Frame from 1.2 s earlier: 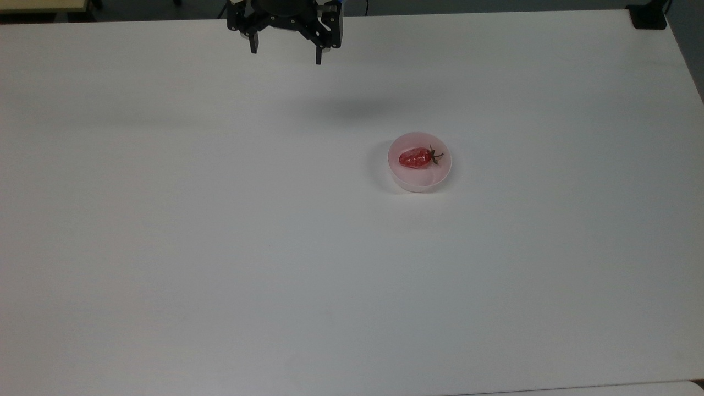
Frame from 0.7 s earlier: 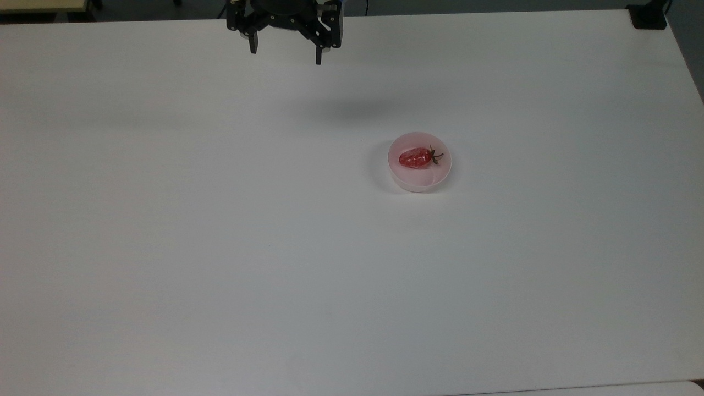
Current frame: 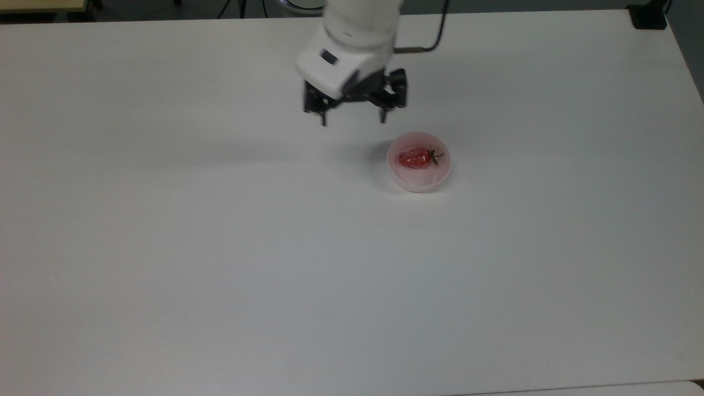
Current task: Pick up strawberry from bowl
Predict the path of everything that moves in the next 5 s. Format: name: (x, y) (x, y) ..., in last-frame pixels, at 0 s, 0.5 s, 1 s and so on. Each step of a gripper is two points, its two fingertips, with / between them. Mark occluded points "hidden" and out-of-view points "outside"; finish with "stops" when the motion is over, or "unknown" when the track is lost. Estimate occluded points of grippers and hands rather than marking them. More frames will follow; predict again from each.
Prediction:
gripper: (325, 120)/(379, 118) (395, 149)/(441, 150) (414, 154)/(450, 160) (413, 161)/(445, 167) (410, 161)/(439, 167) (415, 164)/(434, 167) (415, 164)/(432, 168) (406, 163)/(436, 166) (400, 148)/(445, 141) (393, 146)/(438, 137) (392, 146)/(435, 133)

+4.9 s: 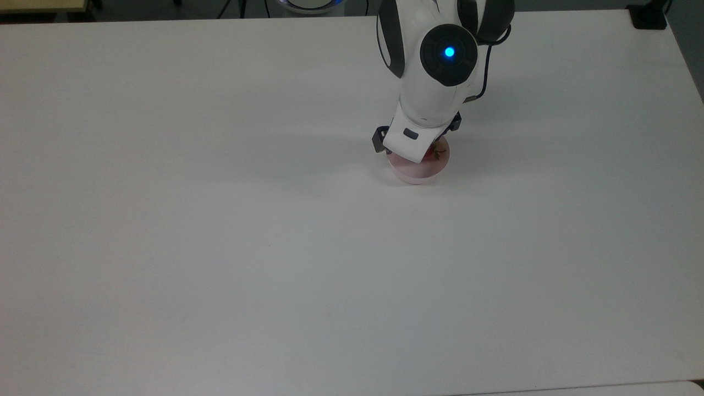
red strawberry: (422, 151) (420, 150) (419, 152) (417, 154) (417, 155) (419, 155) (403, 156) (305, 166) (239, 177) (221, 179) (218, 177)
gripper: (392, 146)/(436, 134) (394, 146)/(432, 134) (400, 147)/(432, 137) (403, 155)/(435, 144) (409, 155)/(429, 149) (412, 156)/(430, 150) (405, 148)/(426, 143) (280, 167)/(303, 165) (236, 171)/(275, 169) (219, 150)/(271, 154) (221, 56)/(280, 61)

